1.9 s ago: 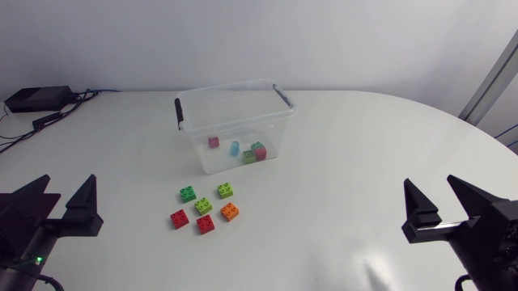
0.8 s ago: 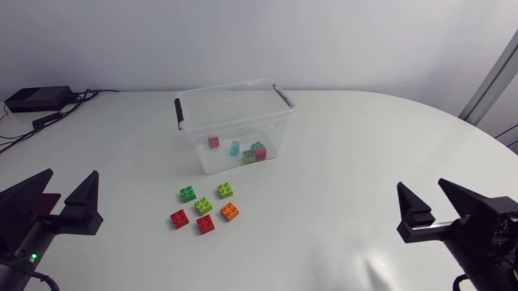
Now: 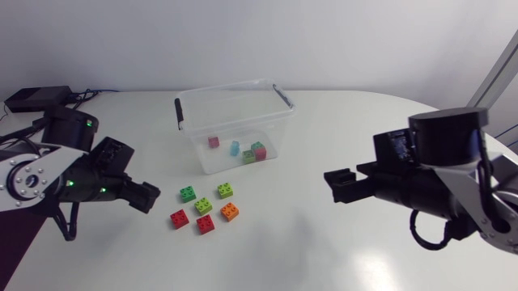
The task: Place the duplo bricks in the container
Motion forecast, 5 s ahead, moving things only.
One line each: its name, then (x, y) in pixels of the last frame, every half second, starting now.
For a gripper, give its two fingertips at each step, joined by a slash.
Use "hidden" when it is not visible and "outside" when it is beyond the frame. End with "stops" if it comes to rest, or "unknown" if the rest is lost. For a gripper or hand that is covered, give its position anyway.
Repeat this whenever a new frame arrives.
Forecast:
red duplo brick: (180, 219) (180, 219) (180, 219) (174, 175) (168, 131) (180, 107) (196, 108) (212, 147) stops
orange duplo brick: (230, 212) (230, 212) (230, 212) (230, 212) (230, 212) (232, 206) (236, 185) hidden hidden (227, 109) (222, 154)
robot's left gripper: (132, 186)/(162, 201) (165, 209)/(181, 234) (183, 220)/(189, 235) (171, 199)/(175, 208) (164, 130)/(169, 137) (182, 113)/(188, 119) (197, 104)/(206, 111) (182, 95)/(204, 109) (174, 151)/(192, 175) (191, 201)/(202, 232) (197, 217)/(206, 247)
robot's right gripper: (323, 177)/(358, 169) (279, 211)/(308, 194) (249, 217)/(275, 198) (233, 225)/(257, 206) (225, 223)/(246, 205) (228, 216)/(236, 209) (231, 180)/(241, 174) (230, 136)/(241, 132) (228, 110)/(240, 106) (222, 111)/(233, 107) (214, 113)/(242, 103)

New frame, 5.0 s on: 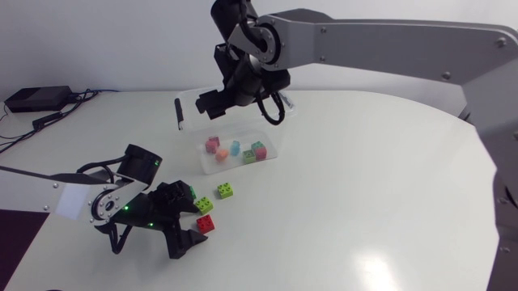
red duplo brick: (206, 224) (206, 224) (193, 197) (180, 123) (184, 113) (195, 136) (204, 155) stops
orange duplo brick: (222, 154) (214, 159) (214, 159) (214, 159) (214, 159) hidden hidden hidden hidden hidden (236, 156)
lime green duplo brick: (225, 190) (225, 190) (225, 190) (225, 190) (225, 190) (225, 190) (225, 190) (224, 191) (224, 181) (226, 145) (226, 122)
robot's left gripper: (197, 217)/(206, 247) (210, 227)/(213, 242) (198, 197)/(201, 209) (185, 123)/(191, 133) (187, 107)/(195, 114) (193, 99)/(200, 105) (188, 96)/(206, 111) (137, 76)/(159, 92) (138, 154)/(152, 178) (165, 186)/(173, 210) (174, 187)/(182, 210)
robot's right gripper: (214, 113)/(242, 103) (230, 143)/(261, 129) (224, 190)/(252, 171) (215, 200)/(243, 184) (213, 201)/(240, 186) (211, 199)/(237, 186) (213, 197)/(235, 187) (221, 194)/(231, 190) (225, 194)/(235, 190) (221, 143)/(233, 140) (222, 87)/(235, 86)

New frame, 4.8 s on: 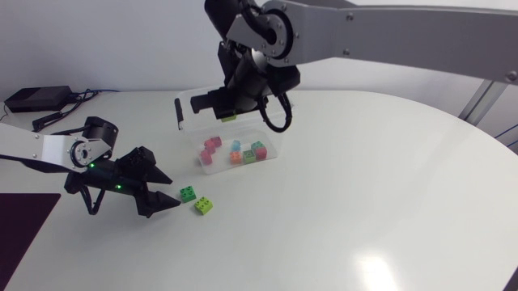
dark green duplo brick: (188, 194) (188, 194) (188, 193) (174, 179) (158, 122) hidden hidden (231, 155) stops
lime green duplo brick: (227, 114) (224, 133) (221, 152) hidden hidden hidden hidden hidden hidden hidden (219, 164)
lime green duplo brick: (203, 206) (203, 206) (203, 206) (203, 206) (203, 206) (203, 206) (203, 206) (203, 206) (206, 198) (221, 148) (226, 105)
robot's left gripper: (173, 187)/(181, 210) (175, 186)/(182, 209) (185, 186)/(192, 209) (180, 189)/(182, 197) (156, 115)/(161, 122) (183, 88)/(188, 93) (168, 85)/(183, 96) (113, 55)/(134, 68) (88, 71)/(112, 84) (96, 92)/(120, 104) (112, 108)/(141, 122)
robot's right gripper: (224, 115)/(236, 112) (218, 100)/(241, 96) (205, 117)/(240, 108) (187, 202)/(216, 180) (193, 221)/(217, 199) (190, 221)/(214, 200) (189, 221)/(212, 200) (194, 217)/(216, 198) (203, 213)/(212, 205) (220, 146)/(231, 140) (224, 92)/(237, 88)

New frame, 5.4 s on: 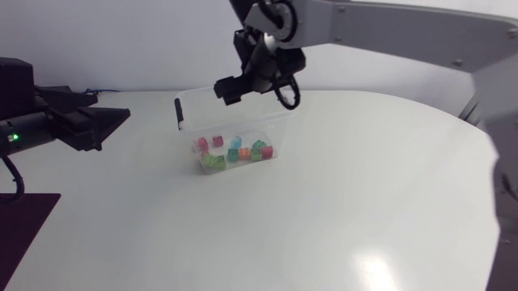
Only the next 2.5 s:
robot's left gripper: (102, 105)/(135, 121) (77, 111)/(120, 124) (75, 124)/(122, 138) (61, 134)/(112, 147) (56, 150)/(107, 161) (66, 175)/(112, 179)
robot's right gripper: (233, 100)/(264, 91) (329, 93)/(372, 84) (393, 125)/(444, 118) (425, 145)/(483, 139) (426, 162)/(481, 158) (411, 176)/(460, 176)

